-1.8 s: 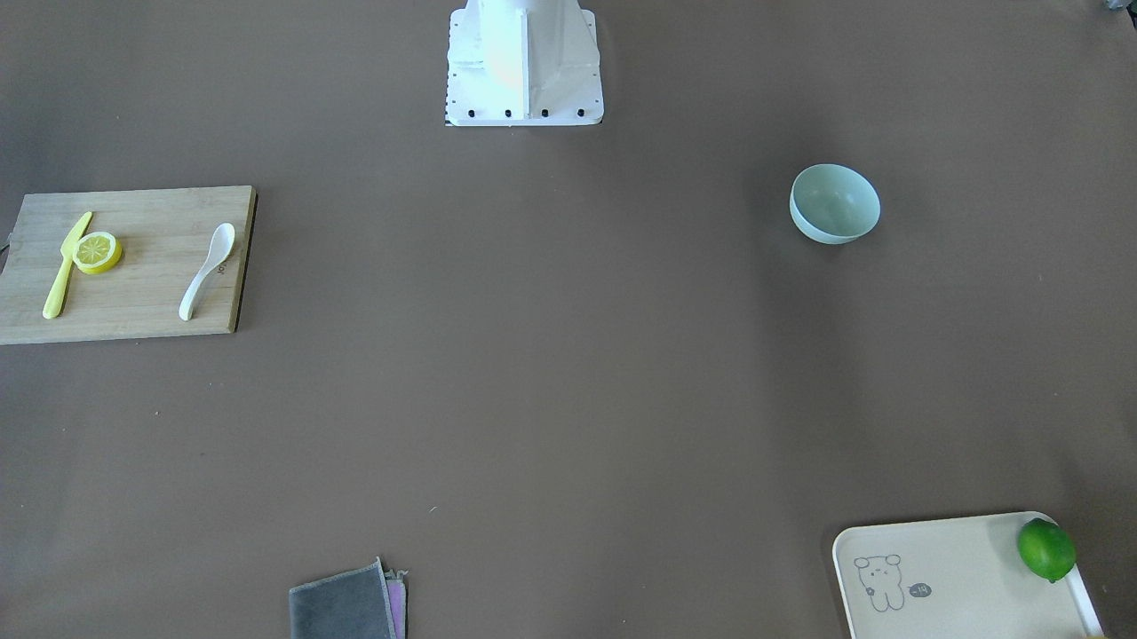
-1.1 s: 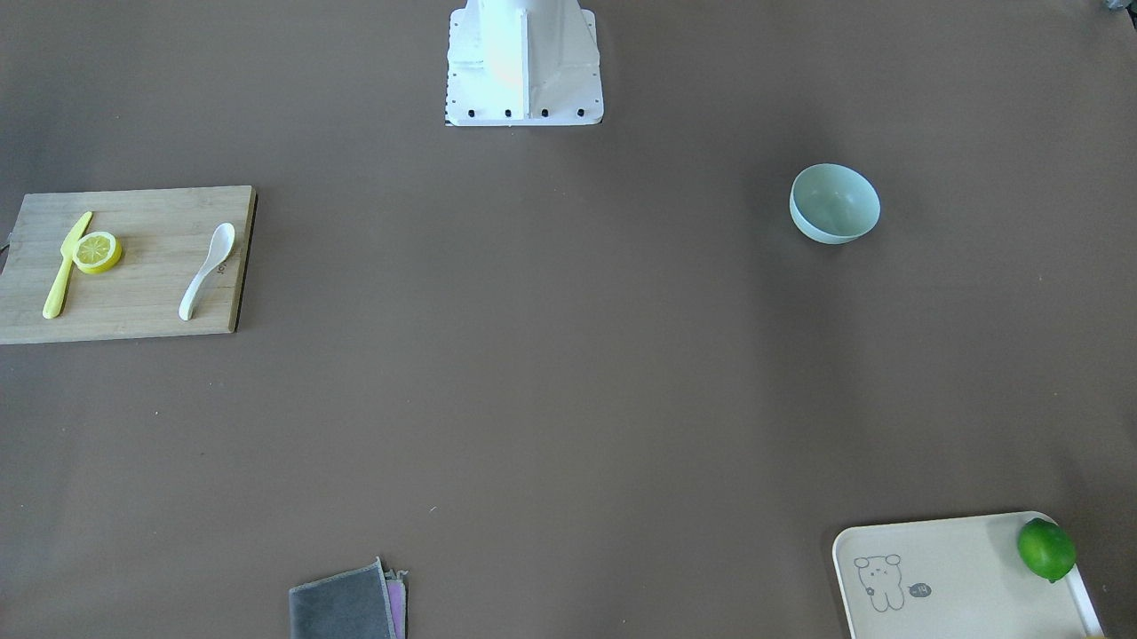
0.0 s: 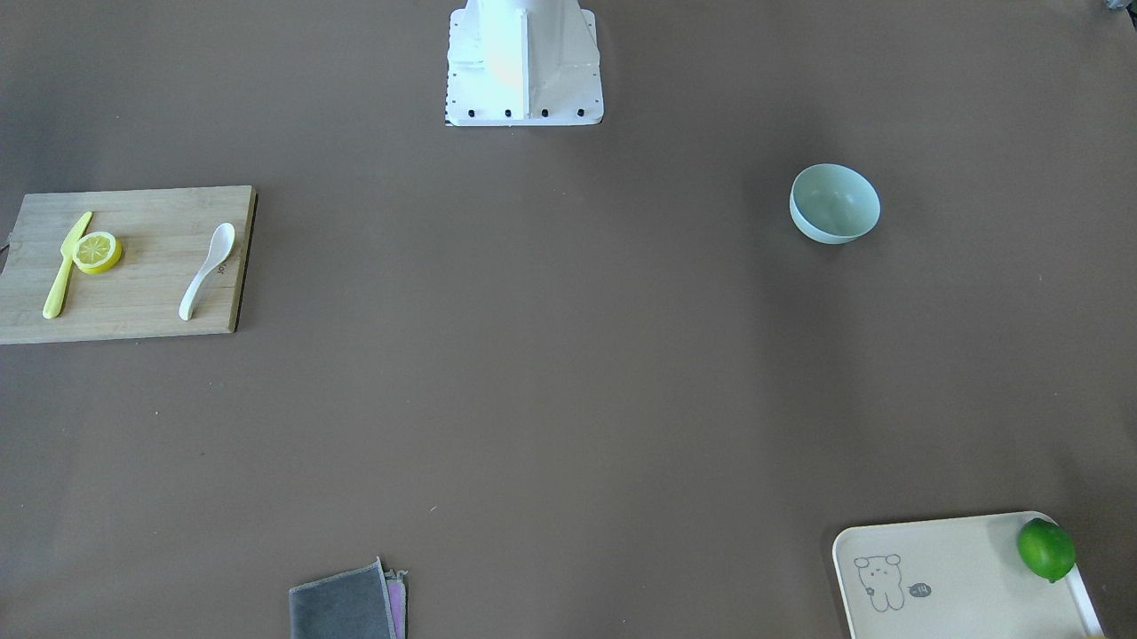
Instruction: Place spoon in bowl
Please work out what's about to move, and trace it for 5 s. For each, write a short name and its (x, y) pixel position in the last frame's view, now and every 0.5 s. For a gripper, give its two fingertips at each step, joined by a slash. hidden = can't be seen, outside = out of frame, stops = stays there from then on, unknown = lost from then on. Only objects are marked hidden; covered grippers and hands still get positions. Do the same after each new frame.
pale green bowl: (835, 204) (835, 204) (835, 204) (835, 204) (835, 204) (835, 204) (835, 204) (835, 204) (835, 204) (813, 203) (774, 202)
robot's left gripper: outside outside outside outside (1128, 270)/(1061, 254) (1000, 268)/(945, 253) (907, 247)/(858, 230) (901, 227)/(854, 211) (891, 224)/(859, 212) (858, 214)/(855, 213) (811, 210)/(809, 209)
robot's right gripper: outside outside outside outside outside outside outside (11, 276)/outside (36, 280)/outside (39, 279)/outside (43, 286)/outside

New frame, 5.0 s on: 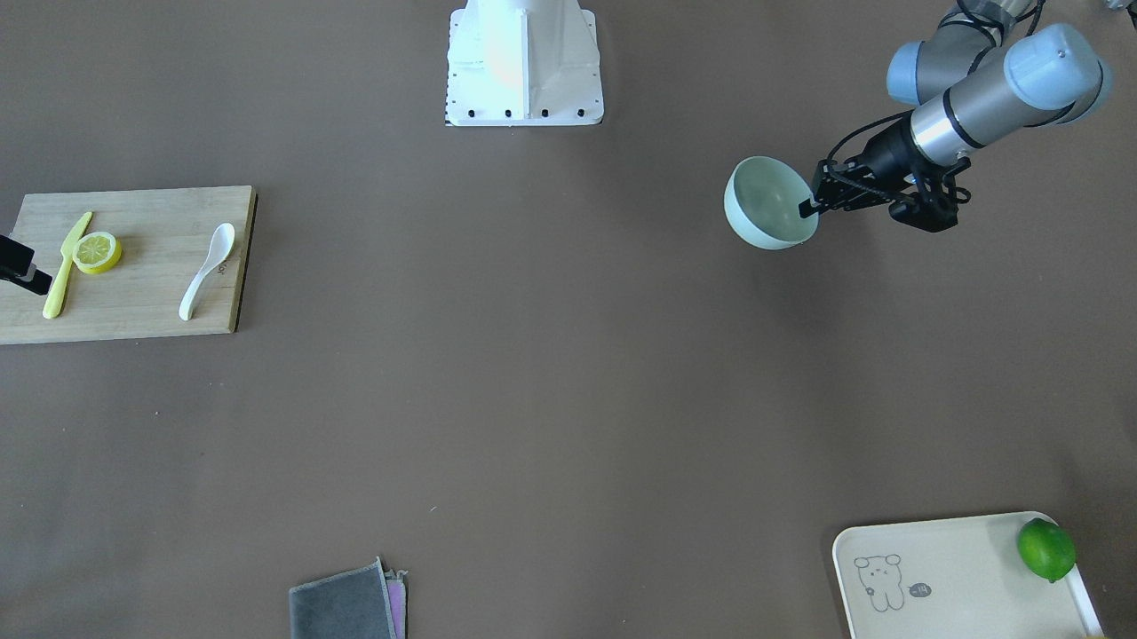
pale green bowl: (771, 202) (656, 260) (577, 299) (561, 305) (545, 310) (535, 314) stops
robot's left gripper: (805, 215)/(803, 214) (696, 272)/(693, 272) (604, 297)/(601, 297) (581, 304)/(578, 305) (585, 299)/(568, 300) (646, 303)/(585, 305) (682, 311)/(615, 312) (689, 311)/(623, 314) stops
robot's right gripper: (46, 287)/outside (113, 304)/(41, 302) (134, 308)/(69, 292) (142, 296)/(78, 279) (159, 280)/(94, 265) (176, 278)/(114, 259) (198, 291)/(139, 271) (228, 291)/(172, 273) (225, 291)/(173, 274) (219, 292)/(178, 279) (209, 286)/(204, 285)

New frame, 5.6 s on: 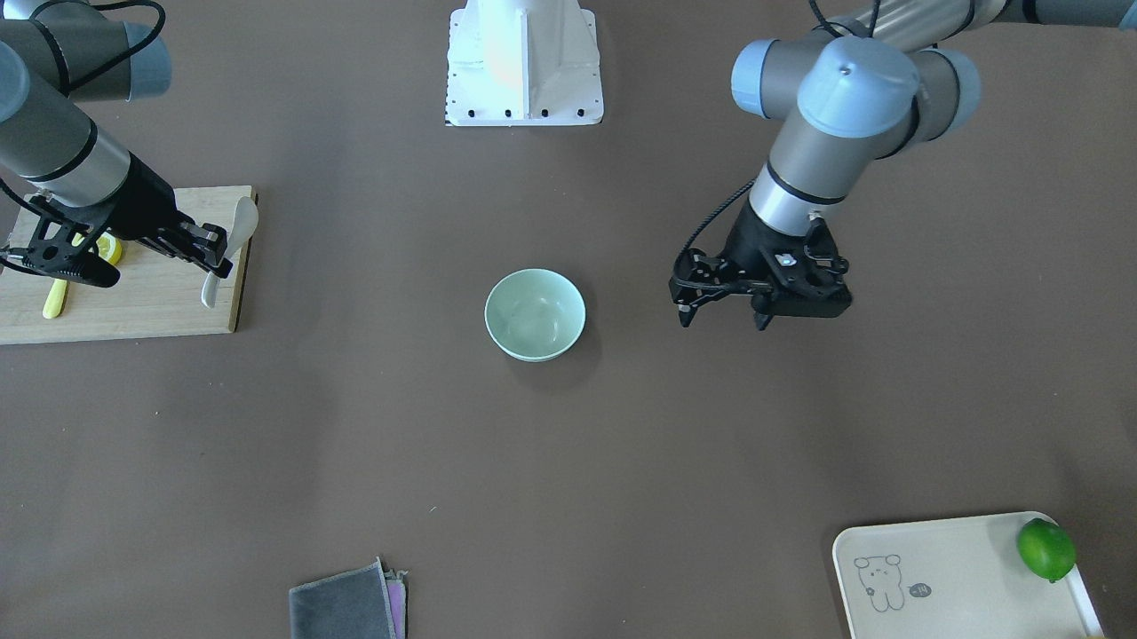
white soup spoon: (231, 249) (351, 277) (425, 297) (472, 313) (520, 328) (537, 334) stops
robot's left gripper: (750, 324)/(681, 320) (956, 342)/(880, 337) (1126, 323)/(1046, 323) outside/(1098, 332) outside/(1102, 332) outside/(1106, 327) outside/(1123, 314) outside outside outside outside
robot's right gripper: (228, 273)/(224, 272) (338, 294)/(333, 294) (469, 337)/(463, 337) (521, 345)/(516, 345) (534, 349)/(529, 350) (576, 341)/(533, 347) (465, 321)/(385, 338) (140, 342)/(41, 370) outside outside outside

